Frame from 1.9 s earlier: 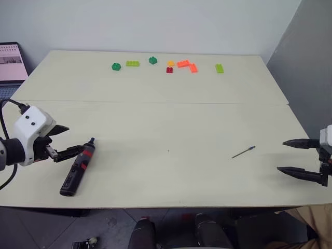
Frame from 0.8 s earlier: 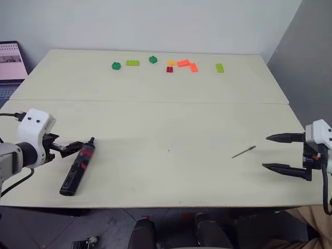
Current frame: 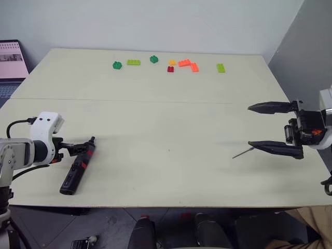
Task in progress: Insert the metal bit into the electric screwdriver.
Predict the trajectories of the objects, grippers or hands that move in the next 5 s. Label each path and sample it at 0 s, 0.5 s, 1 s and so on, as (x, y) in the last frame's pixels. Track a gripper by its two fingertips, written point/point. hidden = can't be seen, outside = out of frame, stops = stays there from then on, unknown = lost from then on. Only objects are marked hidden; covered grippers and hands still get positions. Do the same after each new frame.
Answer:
black and red electric screwdriver: (78, 169) (78, 169) (78, 169) (78, 169) (78, 169) (78, 169) (79, 168) (109, 146) (156, 119) (162, 116) (168, 113)
left gripper: (64, 141)/(89, 147) (73, 141)/(96, 147) (81, 135)/(102, 144) (84, 134)/(105, 144) (82, 139)/(102, 148) (83, 142)/(100, 148) (85, 143)/(99, 148) (116, 124)/(127, 129) (160, 98)/(170, 104) (164, 97)/(174, 103) (167, 95)/(178, 101)
right gripper: (248, 108)/(248, 143) (236, 119)/(239, 154) (236, 128)/(241, 162) (235, 132)/(242, 167) (235, 131)/(241, 167) (234, 131)/(241, 167) (234, 130)/(241, 165) (235, 130)/(240, 165) (238, 125)/(238, 159) (233, 119)/(230, 150) (228, 113)/(221, 141)

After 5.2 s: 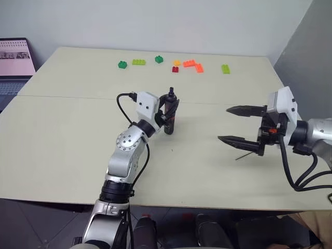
black and red electric screwdriver: (170, 112) (170, 113) (170, 114) (168, 115) (167, 115) (167, 115) (167, 115) (167, 115) (166, 114) (162, 110) (166, 112)
thin metal bit: (244, 152) (244, 152) (244, 152) (244, 152) (245, 153) (245, 153) (245, 155) (245, 156) (237, 148) (208, 110) (199, 72)
left gripper: (169, 95)/(179, 100) (170, 96)/(180, 102) (170, 97)/(180, 103) (168, 98)/(179, 104) (167, 98)/(177, 104) (168, 98)/(178, 104) (168, 98)/(178, 104) (168, 98)/(177, 104) (166, 97)/(176, 102) (160, 93)/(172, 97) (165, 95)/(176, 100)
right gripper: (226, 110)/(218, 137) (240, 130)/(242, 154) (245, 143)/(256, 162) (246, 146)/(254, 158) (248, 149)/(250, 152) (248, 149)/(250, 153) (248, 151)/(251, 158) (247, 152)/(250, 158) (240, 146)/(241, 149) (210, 113)/(211, 116) (196, 80)/(196, 83)

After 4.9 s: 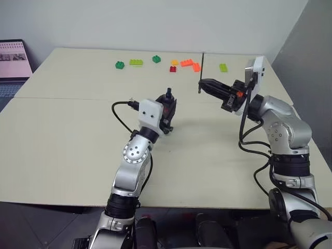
black and red electric screwdriver: (167, 112) (165, 114) (173, 114) (174, 120) (178, 124) (180, 127) (182, 130) (182, 130) (181, 130) (185, 132) (189, 132)
thin metal bit: (201, 73) (188, 66) (188, 62) (184, 68) (185, 68) (188, 75) (190, 81) (191, 81) (189, 86) (196, 75) (199, 76)
left gripper: (165, 95)/(176, 100) (163, 97)/(174, 102) (172, 96)/(184, 102) (173, 103)/(184, 109) (178, 107)/(189, 113) (181, 110)/(192, 117) (183, 113)/(193, 121) (183, 112)/(193, 120) (182, 112)/(193, 121) (186, 114)/(197, 123) (190, 113)/(201, 123)
right gripper: (199, 81)/(199, 84) (184, 76)/(184, 78) (184, 74)/(184, 76) (182, 78)/(182, 81) (182, 78)/(182, 81) (186, 84)/(186, 87) (188, 90)/(188, 93) (189, 90)/(189, 93) (187, 94)/(187, 97) (193, 84)/(193, 87) (196, 85)/(196, 88)

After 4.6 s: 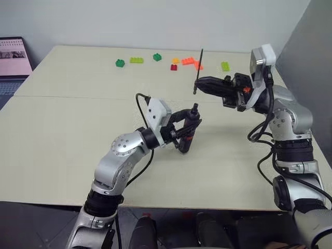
black and red electric screwdriver: (189, 130) (189, 132) (188, 134) stops
thin metal bit: (198, 72) (199, 77) (200, 83) (201, 88) (198, 94) (198, 96) (201, 95) (204, 97) stops
left gripper: (191, 110)/(202, 120) (190, 114)/(201, 124) (190, 117)/(200, 127) (189, 120)/(200, 130) stops
right gripper: (195, 81)/(195, 84) (196, 86)/(196, 89) (197, 92)/(197, 95) (197, 98)/(197, 100) (195, 103)/(195, 106) (195, 104)/(195, 107) (196, 104)/(196, 106) stops

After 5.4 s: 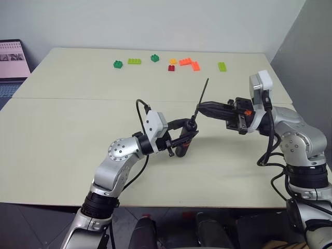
right gripper: (197, 105)/(197, 108) (195, 106)/(195, 108) (195, 106)/(195, 109) (196, 107)/(196, 110) (197, 107)/(197, 110) (196, 106)/(196, 109) (197, 106)/(197, 109) (198, 108)/(198, 110) (199, 109)/(199, 112) (198, 110)/(198, 113) (195, 114)/(194, 130)

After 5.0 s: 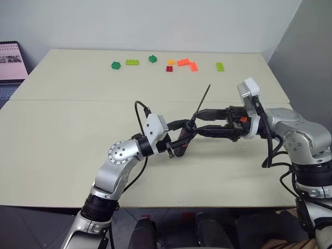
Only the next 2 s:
black and red electric screwdriver: (186, 137) (182, 133) (180, 130) (177, 126) (175, 124)
thin metal bit: (201, 103) (195, 100) (201, 107) (208, 117) (212, 123)
left gripper: (188, 121)/(198, 132) (185, 117)/(194, 128) (186, 118)/(193, 128) (189, 119)/(191, 129) (190, 119)/(190, 130)
right gripper: (195, 114)/(194, 130) (199, 100)/(198, 119) (213, 107)/(209, 128) (230, 120)/(226, 144) (240, 129)/(236, 155)

